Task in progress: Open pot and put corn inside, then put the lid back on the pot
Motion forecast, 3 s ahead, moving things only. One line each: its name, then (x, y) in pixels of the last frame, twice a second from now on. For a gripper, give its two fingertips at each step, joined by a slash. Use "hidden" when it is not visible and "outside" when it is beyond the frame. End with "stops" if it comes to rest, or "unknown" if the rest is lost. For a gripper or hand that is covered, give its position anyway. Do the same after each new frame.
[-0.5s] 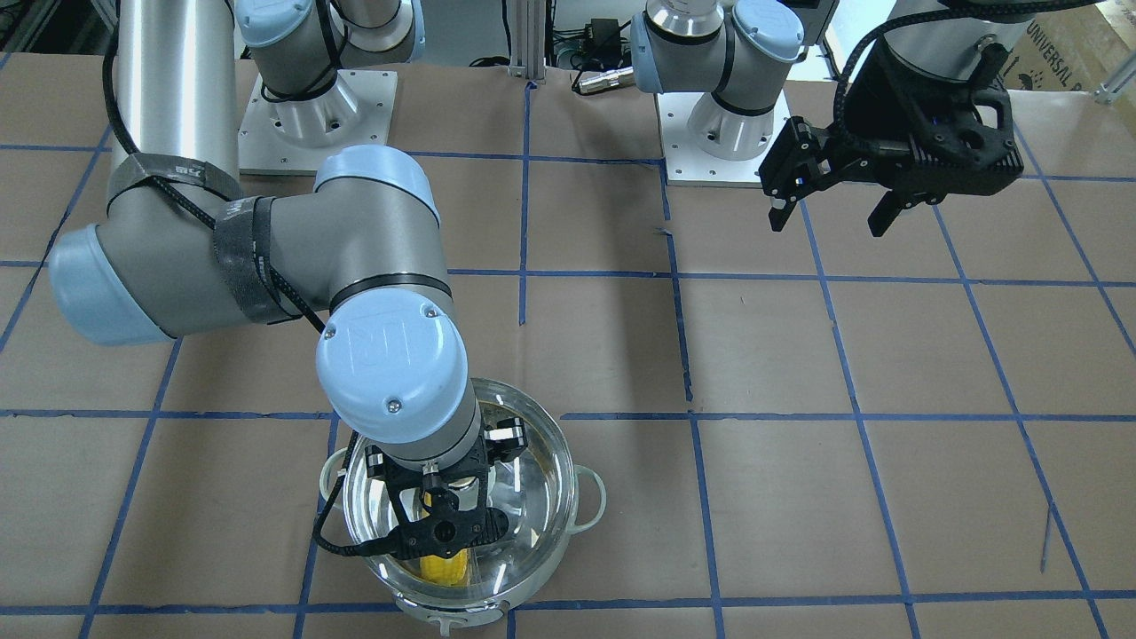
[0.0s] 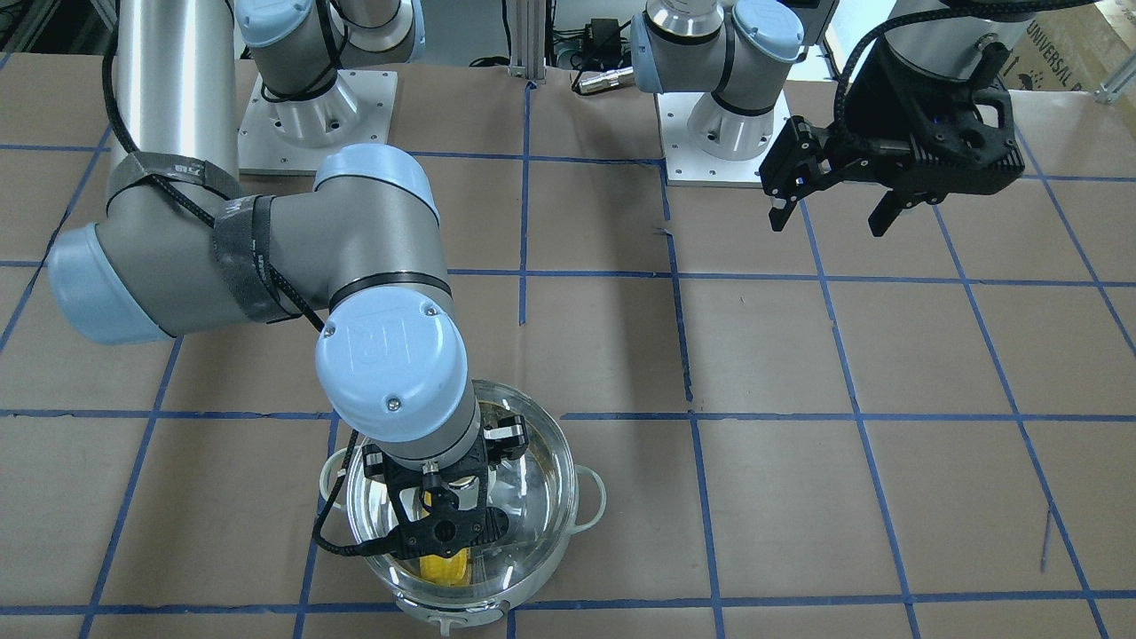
robot's left gripper: (869, 229)/(778, 224) (869, 229)/(779, 224) (886, 219)/(793, 218) (890, 216)/(798, 217) (886, 221)/(796, 223) stops
robot's right gripper: (491, 462)/(430, 473) (490, 462)/(428, 473) (489, 463)/(416, 477) (487, 444)/(401, 459) (434, 346)/(344, 356) (362, 278)/(271, 281) (338, 275)/(244, 276)

